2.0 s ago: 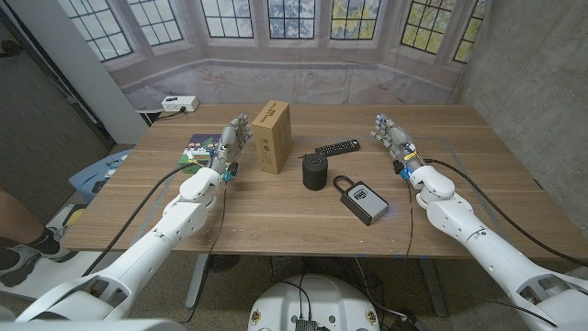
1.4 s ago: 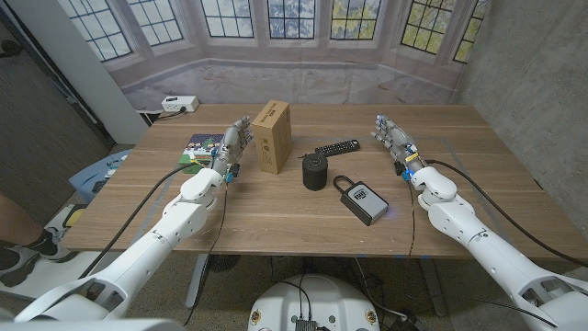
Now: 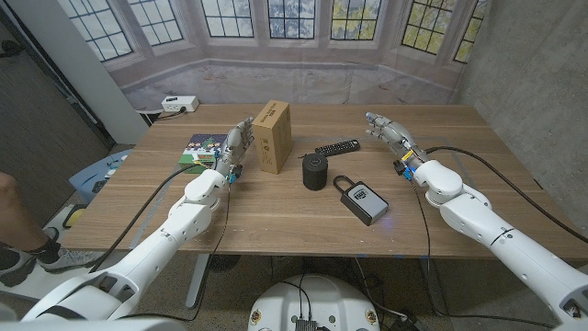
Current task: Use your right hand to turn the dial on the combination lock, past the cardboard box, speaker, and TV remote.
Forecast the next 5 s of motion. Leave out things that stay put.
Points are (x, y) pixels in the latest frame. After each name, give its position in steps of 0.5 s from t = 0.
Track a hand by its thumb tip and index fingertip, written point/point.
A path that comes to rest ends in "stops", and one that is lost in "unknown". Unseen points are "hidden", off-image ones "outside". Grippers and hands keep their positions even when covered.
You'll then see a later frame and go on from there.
right robot hand: (367, 131)/(367, 114) (364, 132)/(361, 116) (363, 134)/(356, 119) (357, 135)/(352, 125) (350, 137)/(349, 130) (346, 146)/(348, 135) (346, 155)/(349, 143) (347, 162)/(353, 148) (348, 166)/(355, 151) (350, 166)/(357, 150) (348, 171)/(356, 154)

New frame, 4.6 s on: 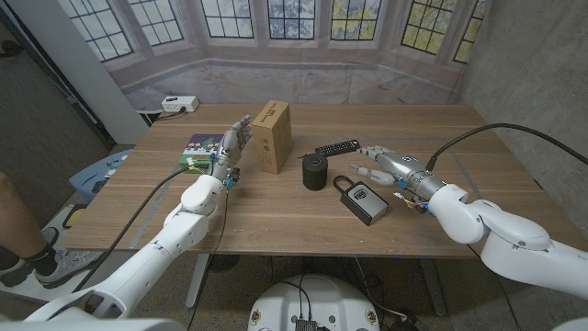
right robot hand: (350, 166)/(357, 150) (347, 173)/(356, 155) (345, 179)/(354, 161) (347, 187)/(353, 168) (347, 190)/(350, 170) (345, 194)/(349, 172) (345, 197)/(348, 176) (345, 199)/(348, 178) (347, 201)/(349, 180) stops

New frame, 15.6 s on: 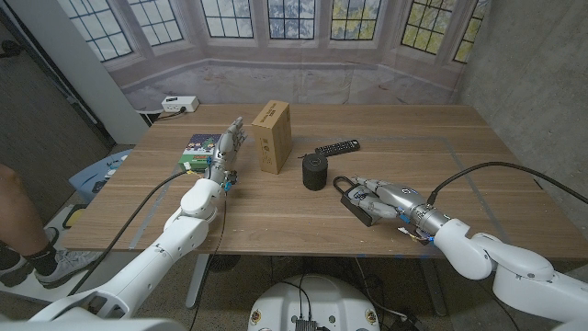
right robot hand: (351, 200)/(353, 179) (350, 202)/(352, 181) (351, 203)/(353, 182) (352, 204)/(353, 183) (352, 204)/(354, 183) (353, 205)/(354, 184) (354, 204)/(355, 183) (353, 201)/(355, 180) (352, 196)/(354, 175) (351, 191)/(353, 170) (350, 187)/(353, 166)

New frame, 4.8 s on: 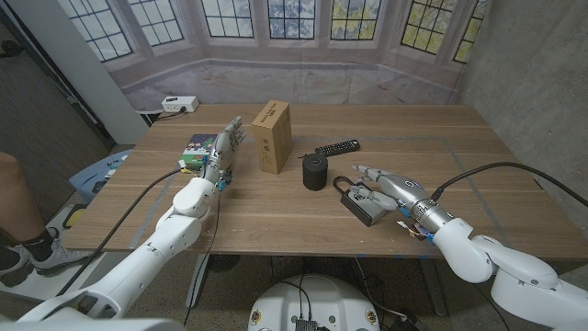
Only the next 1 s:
right robot hand: (350, 188)/(353, 167) (349, 184)/(352, 163) (349, 175)/(351, 159)

